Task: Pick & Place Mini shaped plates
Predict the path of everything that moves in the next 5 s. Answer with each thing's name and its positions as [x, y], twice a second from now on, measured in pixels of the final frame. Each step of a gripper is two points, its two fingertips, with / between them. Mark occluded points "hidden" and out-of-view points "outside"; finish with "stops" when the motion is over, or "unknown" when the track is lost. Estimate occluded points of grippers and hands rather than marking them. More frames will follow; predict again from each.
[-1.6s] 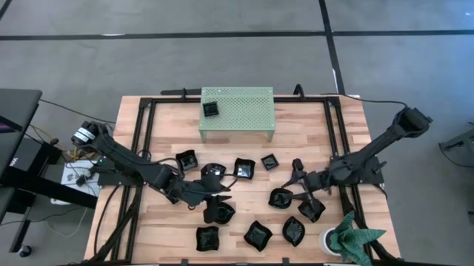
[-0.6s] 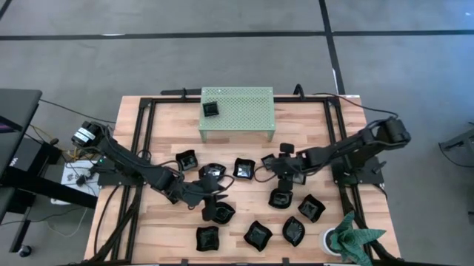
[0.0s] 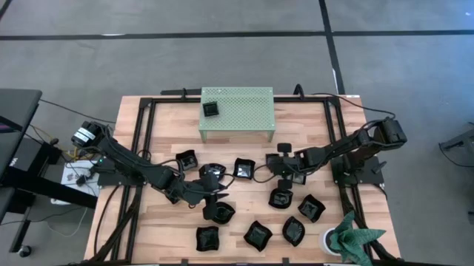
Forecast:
small black square dish: [273, 161] [263, 182] [254, 203] [250, 205] [247, 201] [246, 203] [246, 202] [246, 200] [238, 178] [217, 125] [211, 109]
robot's left gripper: [228, 188]/[228, 194] [228, 190]/[229, 195] [240, 200]/[239, 208] [244, 200]/[243, 209] [244, 202]/[243, 209] [244, 202]/[243, 209] [244, 205]/[243, 206] [244, 205]/[244, 205] [249, 190]/[249, 191] [223, 124]/[223, 124] [211, 111]/[211, 111]
robot's right gripper: [273, 166]/[273, 164] [265, 182]/[265, 182] [259, 212]/[259, 212] [256, 208]/[256, 208] [251, 204]/[251, 204] [251, 207]/[251, 207] [251, 205]/[250, 204] [251, 205]/[248, 200] [288, 195]/[287, 189] [287, 195]/[286, 189] [285, 194]/[284, 188]

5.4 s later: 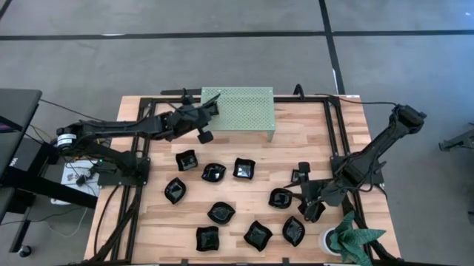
robot's left gripper: [212, 113]/[212, 113] [212, 112]/[212, 112] [211, 112]/[211, 113] [209, 109]/[211, 112] [225, 129]/[226, 133] [227, 172]/[227, 177] [227, 179]/[226, 183] stops
robot's right gripper: [285, 194]/[284, 188] [285, 193]/[284, 188] [283, 191]/[282, 185] [283, 190]/[282, 185] [281, 186]/[280, 181] [286, 184]/[287, 175] [297, 183]/[298, 177] [297, 184]/[299, 178] [294, 187]/[296, 182] [297, 187]/[299, 182] [298, 184]/[299, 181]

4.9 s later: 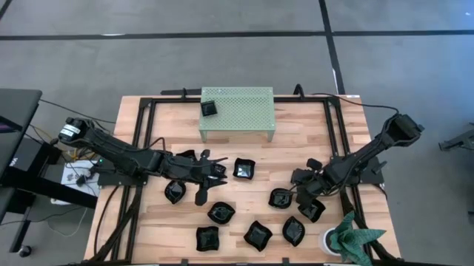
small black square dish: [298, 177] [294, 179] [268, 194] [261, 197] [258, 193] [258, 193] [254, 200] [228, 158] [212, 119] [210, 108] [209, 108]
robot's left gripper: [227, 177]/[227, 182] [228, 177]/[228, 182] [238, 191]/[237, 196] [250, 196]/[249, 201] [255, 192]/[254, 197] [254, 194]/[254, 195] [252, 200]/[252, 201] [230, 173]/[230, 173] [211, 116]/[211, 116] [211, 110]/[211, 110] [210, 108]/[210, 108]
robot's right gripper: [297, 185]/[298, 181] [294, 185]/[294, 184] [272, 202]/[272, 202] [269, 201]/[269, 201] [265, 195]/[265, 195] [264, 193]/[264, 193] stops

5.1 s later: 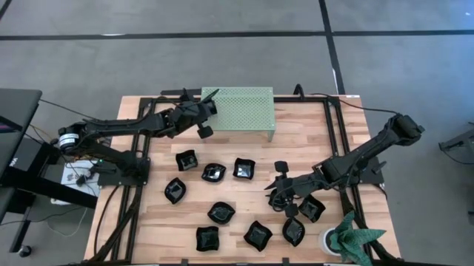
black wavy square bowl: [244, 168] [244, 168] [244, 168] [244, 168] [244, 168] [243, 167] [243, 165] [243, 165] [242, 159] [242, 158] [244, 162]
robot's left gripper: [209, 107]/[210, 108] [211, 109]/[213, 112] [222, 127]/[224, 131] [227, 180]/[227, 187] [228, 183]/[229, 191] [228, 181]/[229, 189] [227, 184]/[228, 192] stops
robot's right gripper: [266, 196]/[265, 190] [266, 196]/[265, 190] [266, 196]/[265, 190] [258, 201]/[257, 196] [246, 196]/[245, 186] [243, 178]/[244, 170] [243, 175]/[243, 174] [248, 176]/[248, 175] [245, 181]/[245, 174] [243, 174]/[242, 165] [242, 163]/[242, 158]

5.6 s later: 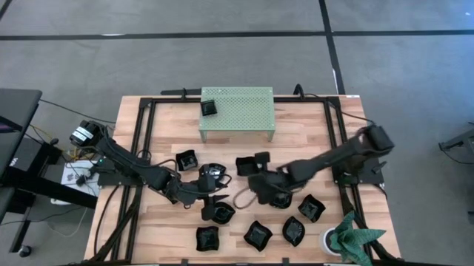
black wavy square bowl: [247, 166] [253, 143] [259, 120] [262, 106] stops
black wavy square bowl: [258, 236] [258, 236] [258, 236] [258, 236] [258, 236] [258, 235] [257, 233] [257, 230] [259, 205] [266, 141] [267, 111]
robot's right gripper: [250, 176]/[250, 176] [260, 137]/[260, 137] [263, 119]/[263, 119] [264, 116]/[264, 114] [270, 142]/[271, 134] [277, 242]/[271, 233] [268, 252]/[262, 244] [266, 237]/[265, 236] [268, 225]/[268, 225] [272, 140]/[272, 140] [269, 113]/[269, 113]

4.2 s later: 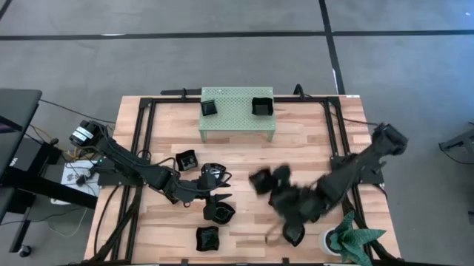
black wavy square bowl: [262, 181] [269, 115] [265, 109] [262, 105] stops
black wavy square bowl: [207, 239] [207, 239] [207, 239] [207, 239] [207, 239] [207, 239] [207, 239] [207, 239] [208, 238] [209, 237] [217, 230]
robot's left gripper: [231, 186]/[232, 194] [231, 185]/[233, 193] [231, 185]/[233, 193] [231, 185]/[232, 193] [231, 185]/[232, 193] [233, 202]/[232, 211] [232, 232]/[230, 240] [211, 249]/[211, 257] [209, 246]/[209, 254] [210, 245]/[210, 252] [216, 243]/[216, 243]
robot's right gripper: [270, 189]/[270, 189] [271, 126]/[271, 126] [268, 113]/[268, 113] [265, 112]/[266, 112] [265, 114]/[266, 110] [267, 148]/[267, 143] [289, 184]/[289, 180] [273, 200]/[273, 196] [273, 201]/[272, 197] [273, 201]/[272, 197] [264, 200]/[264, 195]

